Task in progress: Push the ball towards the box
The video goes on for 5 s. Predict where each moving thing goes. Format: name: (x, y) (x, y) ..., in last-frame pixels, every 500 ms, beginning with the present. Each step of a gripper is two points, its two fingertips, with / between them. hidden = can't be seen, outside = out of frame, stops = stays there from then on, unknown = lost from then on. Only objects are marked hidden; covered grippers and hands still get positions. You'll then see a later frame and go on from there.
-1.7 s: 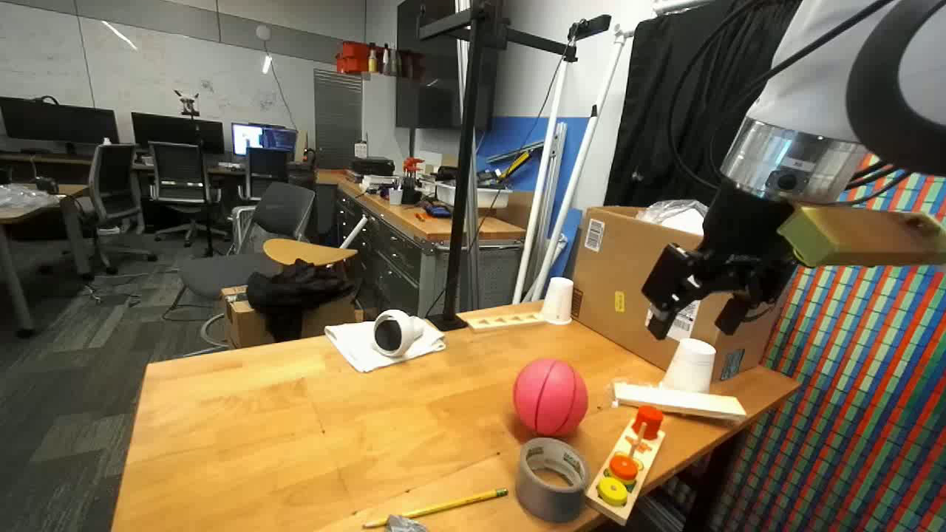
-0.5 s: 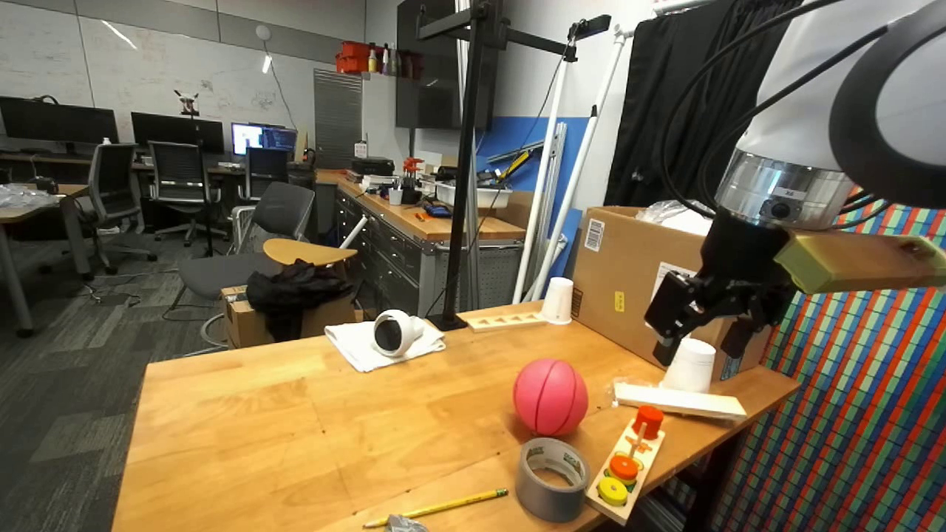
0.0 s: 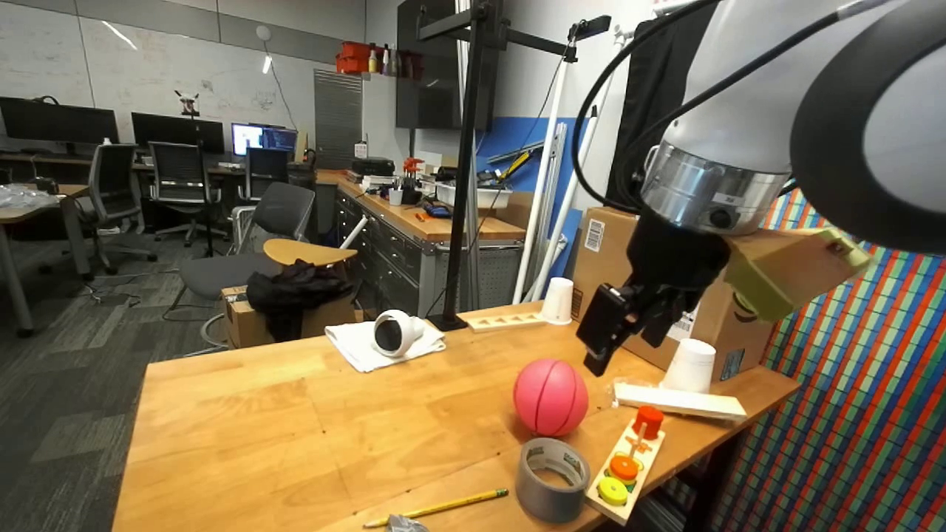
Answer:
pink ball: (550, 398) (550, 398) (551, 398) (552, 398) (565, 381) (568, 385) (572, 390) (564, 412) (554, 394) (551, 394) (565, 409)
gripper: (648, 340)/(596, 367) (546, 374)/(508, 420) (495, 440)/(472, 491) (534, 422)/(516, 454) (590, 342)/(569, 360) (600, 326)/(578, 350) (539, 382)/(518, 420) (560, 457)/(537, 501) (552, 397)/(533, 433) (579, 311)/(556, 339) (547, 385)/(525, 422)

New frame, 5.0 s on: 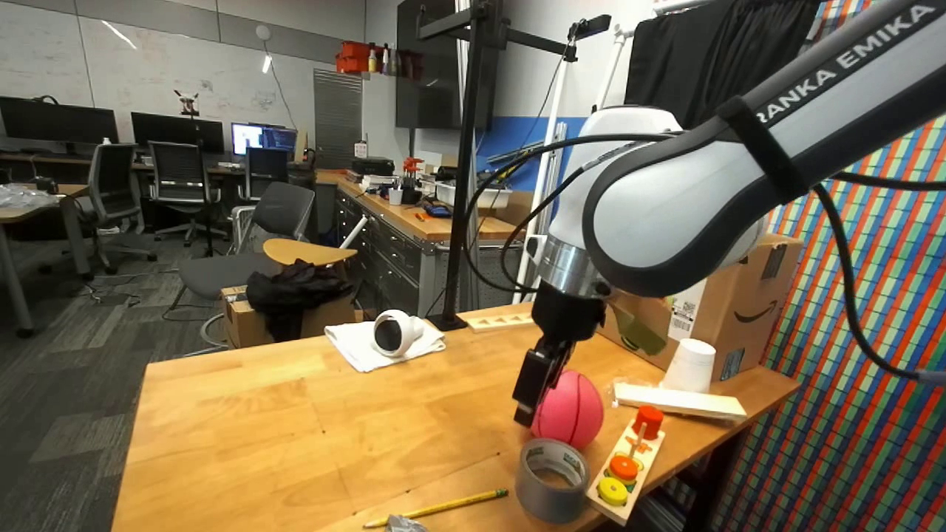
pink ball: (565, 409) (563, 409) (565, 395) (569, 379) (585, 371) (595, 384) (602, 394) (592, 390) (583, 387) (577, 378) (585, 365)
gripper: (547, 385)/(525, 422) (513, 458)/(493, 518) (525, 452)/(502, 498) (576, 364)/(558, 397) (597, 312)/(583, 358) (581, 346)/(569, 404) (601, 391)/(595, 451) (612, 431)/(625, 492) (587, 416)/(601, 469) (569, 325)/(569, 373) (599, 339)/(597, 390)

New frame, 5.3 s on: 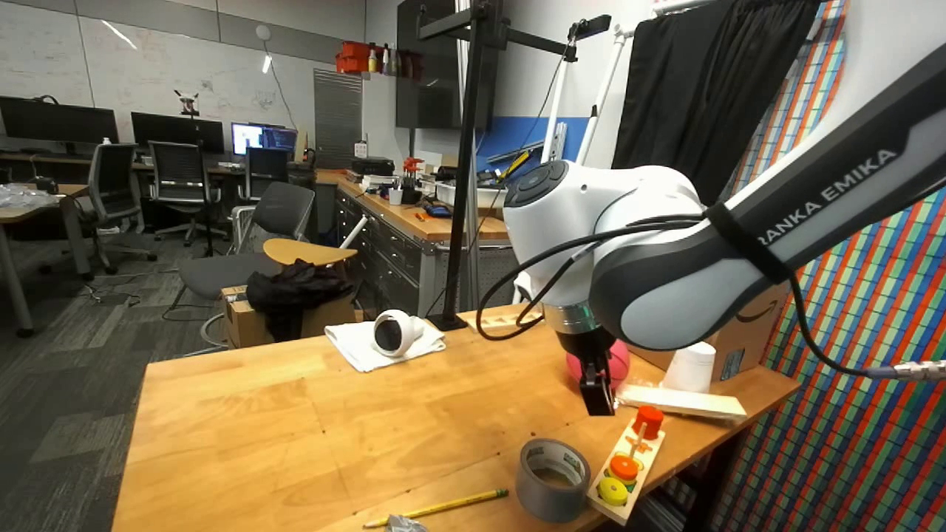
gripper: (603, 358)/(606, 409) (599, 377)/(611, 428) (603, 404)/(619, 452) (611, 419)/(626, 459) (611, 387)/(622, 423) (609, 385)/(611, 416) (634, 344)/(625, 376) (644, 329)/(623, 362) (576, 381)/(555, 422) (555, 404)/(543, 445) (574, 379)/(563, 412)

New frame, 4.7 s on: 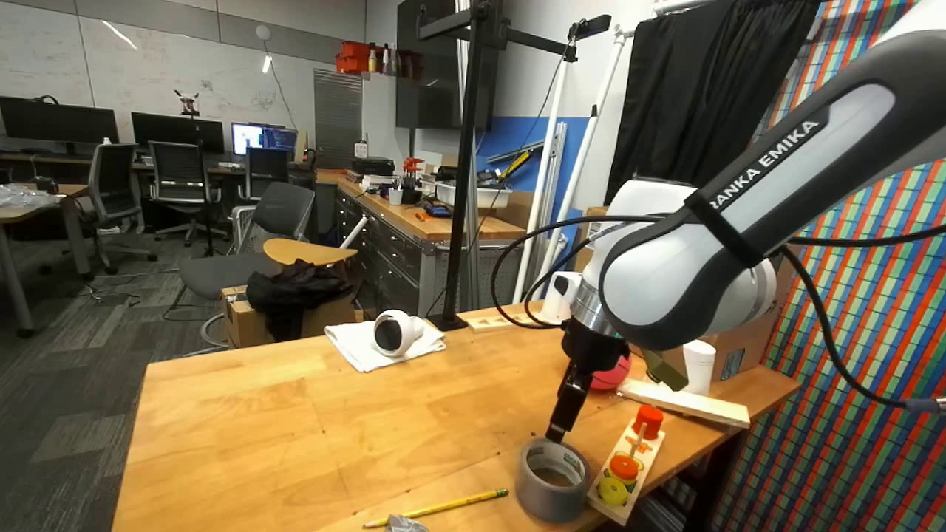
gripper: (564, 401)/(553, 438) (584, 355)/(570, 383) (599, 314)/(582, 339) (599, 325)/(583, 361) (534, 376)/(516, 430) (530, 419)/(514, 479) (534, 429)/(518, 490) (528, 421)/(503, 468) (544, 384)/(514, 413) (565, 374)/(538, 400) (595, 351)/(571, 377)

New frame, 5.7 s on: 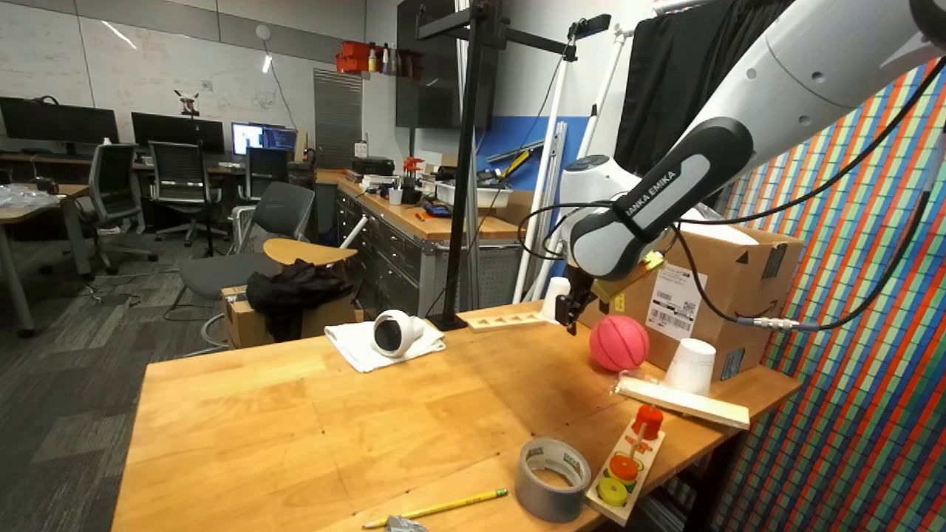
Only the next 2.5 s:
pink ball: (619, 344) (645, 349) stops

